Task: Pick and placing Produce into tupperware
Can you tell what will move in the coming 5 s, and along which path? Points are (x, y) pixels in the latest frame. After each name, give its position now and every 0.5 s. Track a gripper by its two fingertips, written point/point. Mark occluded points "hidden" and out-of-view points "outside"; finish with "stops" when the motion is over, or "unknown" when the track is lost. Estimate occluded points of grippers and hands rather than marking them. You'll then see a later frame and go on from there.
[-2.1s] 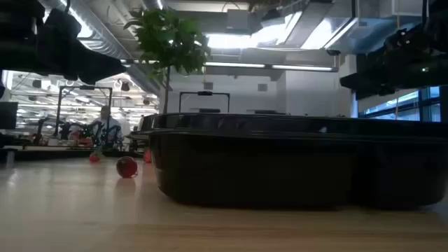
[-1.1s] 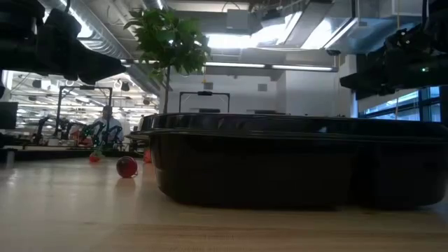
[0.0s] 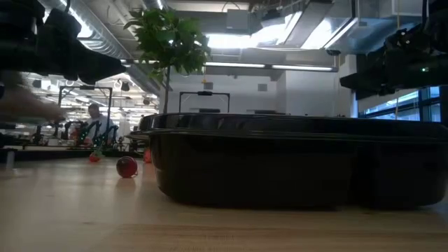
robot's right gripper: (341, 86)/(342, 88) (341, 86)/(342, 88) (341, 84)/(342, 90) (342, 82)/(341, 91) (346, 72)/(340, 87) (344, 78)/(345, 96) (343, 107)/(351, 120) (343, 145)/(351, 150) (348, 167)/(359, 169) (349, 177)/(361, 176) (349, 176)/(359, 176)

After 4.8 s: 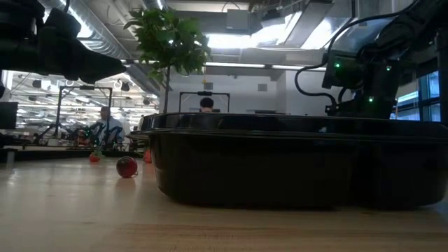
robot's right gripper: (349, 177)/(360, 176) (350, 176)/(357, 176) (351, 176)/(356, 176) (328, 141)/(331, 143) (314, 67)/(309, 79) (334, 145)/(321, 150) (347, 163)/(333, 166) (356, 162)/(332, 167) (388, 70)/(361, 91) (371, 89)/(364, 98) (373, 136)/(373, 135)

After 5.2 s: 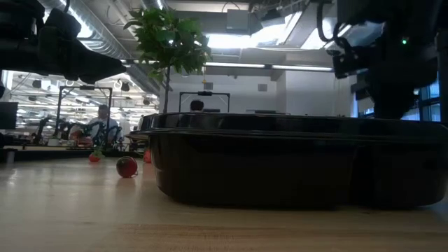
robot's right gripper: (380, 151)/(379, 147) (376, 153)/(370, 145) (395, 158)/(382, 151) (390, 145)/(373, 143) (395, 141)/(377, 142) (399, 169)/(380, 167) (401, 182)/(383, 179) (401, 182)/(383, 179) (394, 182)/(378, 178) (396, 192)/(382, 188) (389, 187)/(383, 185)

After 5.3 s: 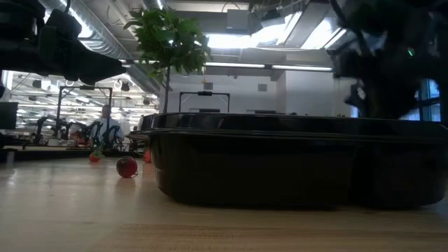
black plastic container: (295, 161) (297, 161) (298, 160) (300, 160) (303, 160) stops
robot's left gripper: (126, 71)/(122, 66) (126, 71)/(122, 66) (126, 71)/(122, 66) (126, 71)/(122, 66) (126, 71)/(122, 66) (126, 72)/(122, 66) (127, 76)/(123, 71) (127, 82)/(123, 78) stops
robot's right gripper: (363, 146)/(359, 146) (328, 68)/(320, 74) (341, 164)/(331, 165) (345, 171)/(331, 171) (351, 168)/(324, 167) (322, 81)/(310, 88) (288, 113)/(291, 113) (284, 156)/(288, 154) (285, 175)/(288, 173) (286, 175)/(287, 174) (292, 167)/(292, 167)

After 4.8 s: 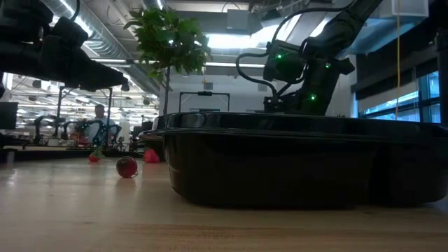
robot's right gripper: (287, 175)/(287, 174) (303, 124)/(303, 124) (346, 94)/(346, 94) (361, 155)/(361, 155) (367, 164)/(365, 165) (375, 156)/(362, 159) outside outside outside outside outside

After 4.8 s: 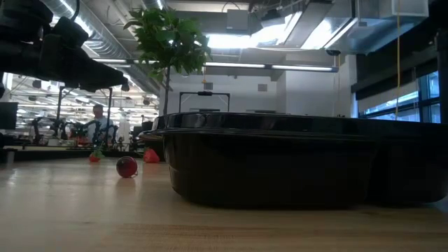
robot's right gripper: outside outside outside outside (360, 57)/(349, 61) (264, 98)/(259, 100) (263, 130)/(258, 131) (264, 129)/(255, 130) (281, 94)/(272, 98) (332, 68)/(327, 75) (327, 97)/(334, 98)

